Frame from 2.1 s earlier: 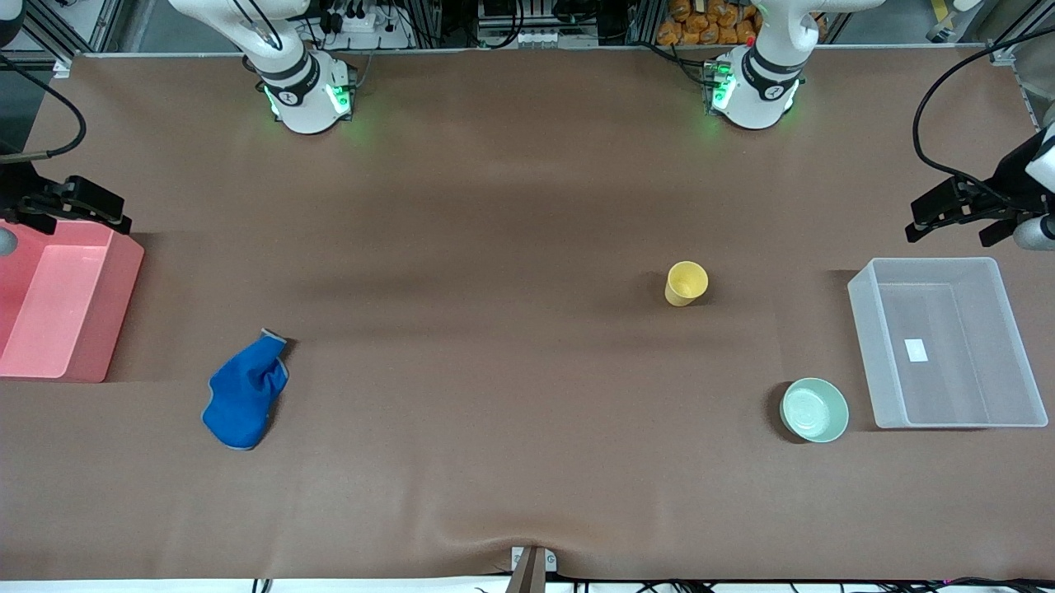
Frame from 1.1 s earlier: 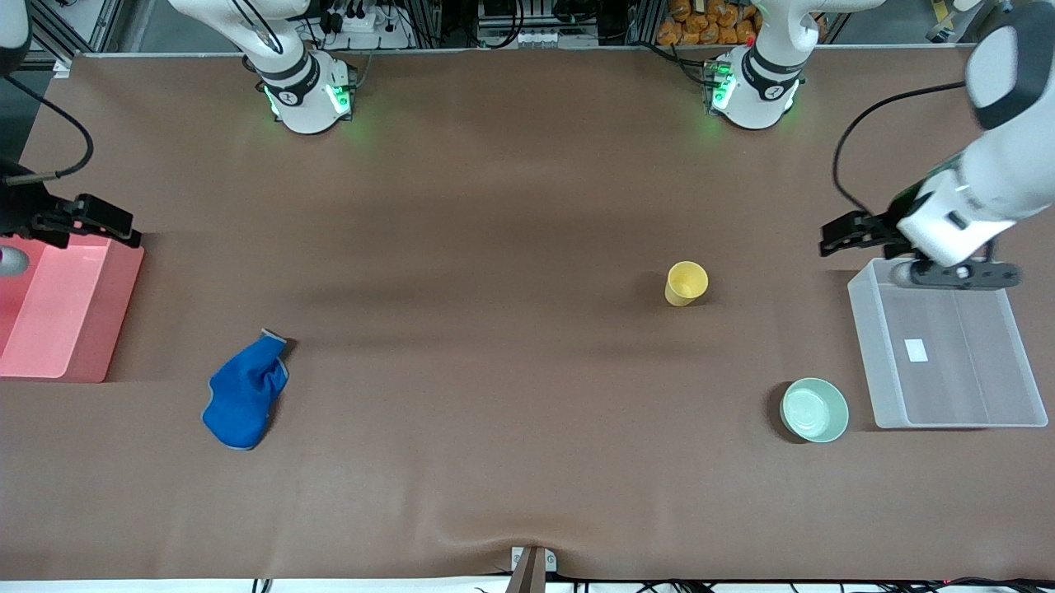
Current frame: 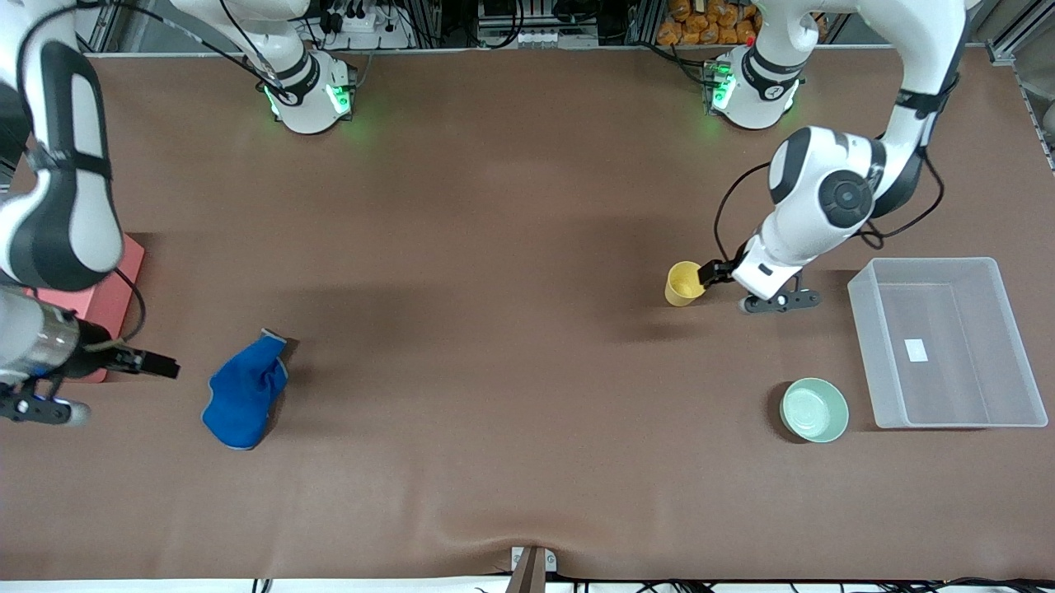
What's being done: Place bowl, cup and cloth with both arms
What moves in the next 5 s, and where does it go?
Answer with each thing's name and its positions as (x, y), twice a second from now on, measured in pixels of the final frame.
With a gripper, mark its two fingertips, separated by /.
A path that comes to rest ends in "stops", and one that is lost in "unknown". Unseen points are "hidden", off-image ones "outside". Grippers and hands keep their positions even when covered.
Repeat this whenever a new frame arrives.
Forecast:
yellow cup: (686, 283) (686, 283) (686, 283) (719, 298) (781, 326) (913, 343) (956, 357) (938, 377) (926, 380) stops
blue cloth: (246, 392) (246, 392) (246, 392) (246, 392) (246, 392) (246, 392) (251, 407) (235, 439) (127, 444) (42, 401) (30, 344)
robot's left gripper: (707, 284)/(751, 280) (694, 289)/(734, 284) (697, 286)/(714, 284) (707, 295)/(708, 294) (799, 322)/(801, 322) (941, 342)/(942, 342) (981, 359)/(982, 359) (960, 378)/(961, 378) (942, 382)/(943, 382) (930, 386)/(959, 387) (934, 379)/(974, 382)
robot's right gripper: (120, 360)/(173, 368) (160, 371)/(208, 379) (177, 370)/(224, 378) (210, 377)/(254, 383) (224, 355)/(266, 361) (249, 352)/(267, 354) (262, 373)/(264, 374) (237, 407)/(239, 407) (134, 420)/(136, 420) (4, 375)/(6, 375) outside

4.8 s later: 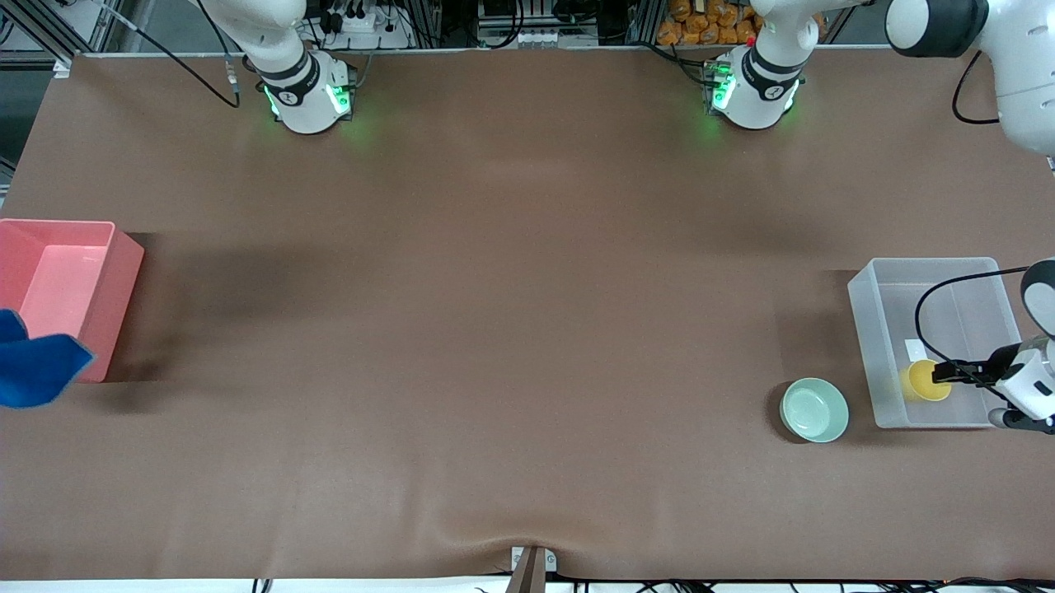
mint green bowl: (814, 410) (814, 410) (814, 410) (814, 410) (814, 410) (816, 427) (864, 391) (917, 351) (946, 321) (925, 315) (912, 315)
blue cloth: (30, 362) (30, 301) (40, 264) (54, 262) (69, 260) stops
robot's left gripper: (936, 378)/(976, 381) (908, 397)/(952, 399) (855, 418)/(893, 416) (836, 421)/(871, 419) (836, 423)/(854, 422) (844, 427)/(845, 427) (886, 408)/(887, 408) (990, 342)/(991, 342) (976, 327)/(977, 327) (956, 318)/(957, 318) (941, 318)/(942, 318)
robot's right gripper: outside outside (15, 241)/(16, 241) (52, 229)/(60, 231) (13, 244)/(49, 249) (78, 268)/(133, 268) (103, 236)/(166, 238) (53, 207)/(117, 212) stops

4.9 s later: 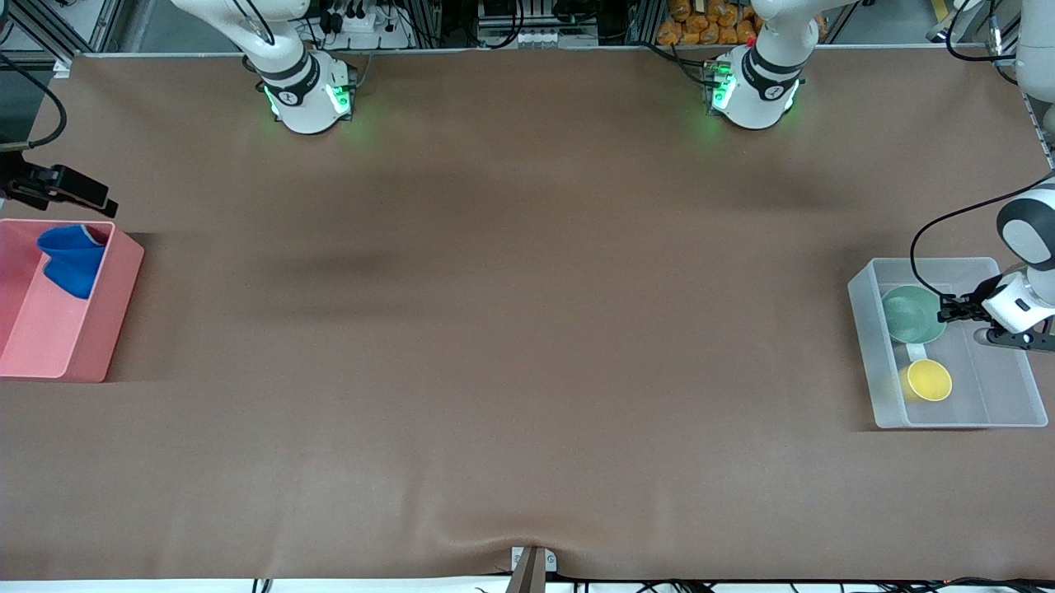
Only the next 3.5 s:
robot's left gripper: (942, 318)/(943, 318) (934, 320)/(949, 322) (944, 330)/(993, 337) (961, 328)/(1015, 337) (939, 319)/(996, 324) (917, 304)/(974, 301) (946, 238)/(1010, 237) (954, 246)/(1021, 244)
robot's right gripper: (50, 204)/(113, 211) (49, 205)/(112, 211) (46, 202)/(110, 209) (32, 198)/(94, 206) (35, 200)/(97, 208) (34, 193)/(97, 201) (39, 193)/(102, 200) (28, 176)/(94, 182)

